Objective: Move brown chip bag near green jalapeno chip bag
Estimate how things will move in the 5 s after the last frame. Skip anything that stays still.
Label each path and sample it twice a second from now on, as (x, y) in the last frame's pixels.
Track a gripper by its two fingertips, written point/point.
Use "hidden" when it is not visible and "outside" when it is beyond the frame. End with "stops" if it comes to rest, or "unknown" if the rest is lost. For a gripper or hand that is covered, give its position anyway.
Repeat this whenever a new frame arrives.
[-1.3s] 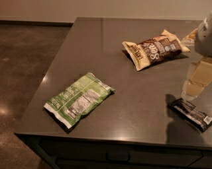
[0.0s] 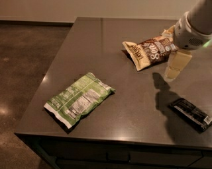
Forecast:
brown chip bag: (156, 50) (156, 50) (156, 50) (156, 50) (156, 50) (156, 48) (156, 46) (152, 50) (143, 54) (132, 60) (123, 64)
robot gripper: (168, 80)/(162, 35) (163, 72)/(156, 32) (160, 67)/(150, 31) (158, 65)/(146, 32) (156, 62)/(144, 36) (152, 58)/(145, 44) (148, 52)/(146, 46) (146, 52)/(143, 46) (140, 53)/(137, 48) (131, 59)/(128, 53) (123, 63)/(120, 56)

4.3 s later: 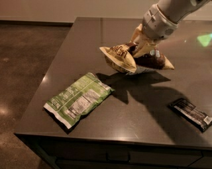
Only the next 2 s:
brown chip bag: (135, 59) (126, 63) (120, 66) (118, 69) (119, 76)
robot gripper: (133, 57)/(131, 51) (125, 61)/(123, 55) (120, 64)/(117, 57) (117, 67)/(113, 57) (117, 74)/(107, 54)

